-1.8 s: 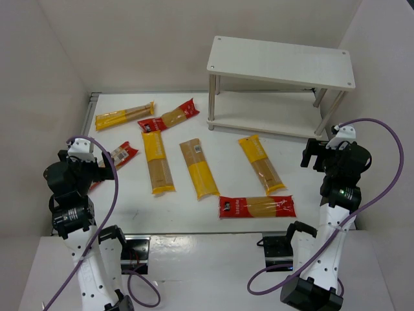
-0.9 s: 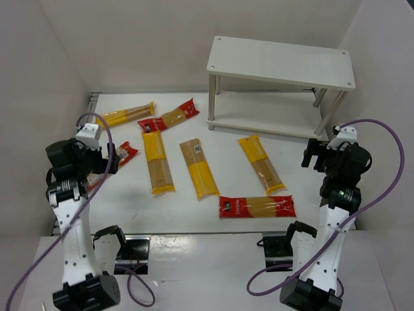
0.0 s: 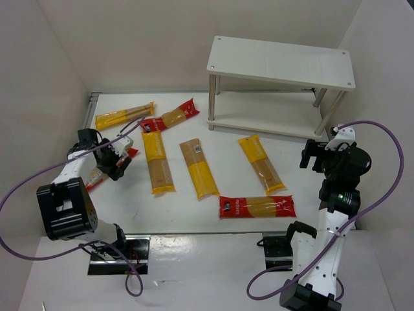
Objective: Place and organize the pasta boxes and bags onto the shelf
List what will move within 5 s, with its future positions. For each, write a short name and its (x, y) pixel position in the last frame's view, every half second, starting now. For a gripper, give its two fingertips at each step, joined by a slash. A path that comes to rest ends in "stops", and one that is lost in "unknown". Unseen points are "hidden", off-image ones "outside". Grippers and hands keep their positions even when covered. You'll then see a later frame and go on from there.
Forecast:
red spaghetti bag: (108, 167) (108, 167) (108, 167) (111, 166) (127, 157) (152, 144) (174, 154) (178, 170) (180, 177) (184, 172) (189, 163)
robot's left gripper: (107, 161)/(122, 174) (94, 159)/(109, 170) (95, 168)/(107, 179) (101, 171)/(104, 174) (122, 152)/(126, 156) (145, 146)/(149, 151) (167, 157)/(170, 162) (172, 177)/(172, 183) (173, 178)/(174, 184) (178, 174)/(178, 180) (184, 166)/(185, 171)
robot's right gripper: (303, 151)/(329, 152) (303, 151)/(329, 152) (303, 151)/(329, 152) (303, 151)/(329, 152) (302, 151)/(328, 151) (298, 153)/(324, 151) (255, 171)/(269, 153) (230, 185)/(230, 162) (219, 183)/(217, 161) (224, 161)/(227, 140) (223, 155)/(226, 135)

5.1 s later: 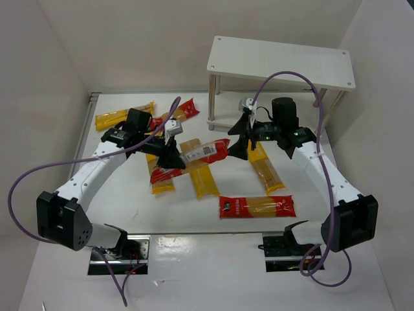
red spaghetti bag: (190, 160) (191, 155) (189, 158) (187, 162) (187, 164) (185, 177) (185, 189) (198, 175) (207, 174) (214, 185) (214, 185)
yellow spaghetti bag: (158, 163) (158, 163) (158, 163) (158, 163) (158, 163) (158, 163) (160, 162) (168, 158) (169, 154) stops
yellow spaghetti bag with barcode: (199, 168) (199, 168) (199, 168) (199, 168) (199, 168) (199, 168) (199, 168) (201, 168) (208, 163) stops
robot's left gripper: (186, 162)/(187, 166) (187, 154)/(188, 159) (185, 157)/(186, 162) (182, 160)/(183, 165) (184, 161)/(184, 166) (183, 162)/(184, 167) (182, 160)/(182, 161) (152, 130)/(165, 145) (130, 147)/(147, 156) (119, 146)/(138, 153) (120, 147)/(138, 154)
robot's right gripper: (223, 153)/(227, 134) (225, 151)/(229, 131) (223, 158)/(222, 134) (222, 167)/(218, 144) (211, 169)/(210, 148) (204, 173)/(202, 154) (198, 186)/(197, 180) (208, 166)/(209, 160) (218, 168)/(219, 162) (231, 190)/(235, 170) (229, 195)/(230, 176)

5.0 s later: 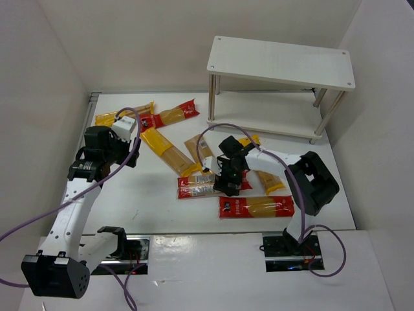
red spaghetti bag: (214, 185) (218, 161) (233, 136) (247, 109) (257, 129) (253, 170) (252, 172) (252, 172) (251, 172) (248, 173) (240, 171)
robot's right gripper: (229, 195)/(230, 176) (232, 178)/(234, 170) (247, 151)/(253, 144) (259, 110)/(268, 104) (261, 91)/(261, 91) (244, 156)/(258, 139) (248, 174)/(260, 157) (245, 179)/(256, 162) (244, 181)/(254, 165) (244, 178)/(251, 167) (235, 173)/(239, 168)

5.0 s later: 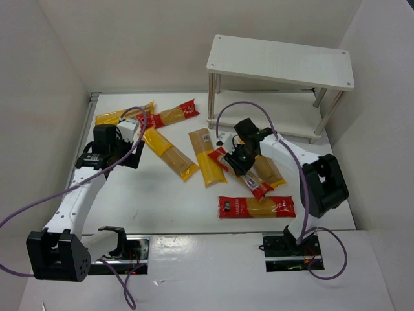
red spaghetti bag: (241, 173) (234, 151) (243, 104) (258, 83) (270, 65) (284, 56) (288, 55) (298, 54) (319, 56) (329, 59) (329, 60)
robot's left gripper: (117, 151)/(138, 158) (117, 151)/(138, 158) (117, 152)/(139, 159) (121, 154)/(141, 162) (122, 156)/(141, 164) (123, 156)/(142, 165) (123, 157)/(141, 166) stops
robot's right gripper: (237, 175)/(240, 169) (231, 152)/(235, 146) (240, 104)/(245, 98) (254, 84)/(261, 79) (266, 65)/(273, 60) (280, 53)/(288, 50) (282, 50)/(289, 48) (293, 49)/(300, 47) (315, 52)/(323, 50) (325, 55)/(333, 53) (321, 57)/(339, 53)

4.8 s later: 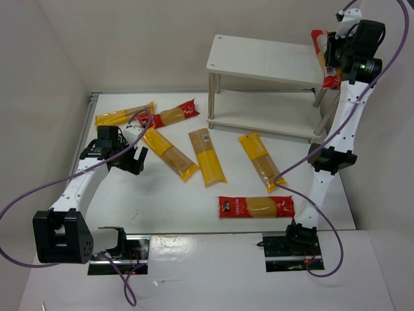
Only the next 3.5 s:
robot's left gripper: (124, 160)/(142, 168) (124, 160)/(142, 168) (124, 160)/(143, 169) (125, 160)/(143, 169) (124, 161)/(143, 169) (106, 159)/(128, 161) (100, 157)/(123, 158) (103, 158)/(125, 159)
robot's right gripper: (325, 55)/(333, 53) (320, 53)/(347, 47) (320, 53)/(348, 46) (301, 75)/(328, 64) (272, 146)/(295, 135) (284, 155)/(307, 152) stops

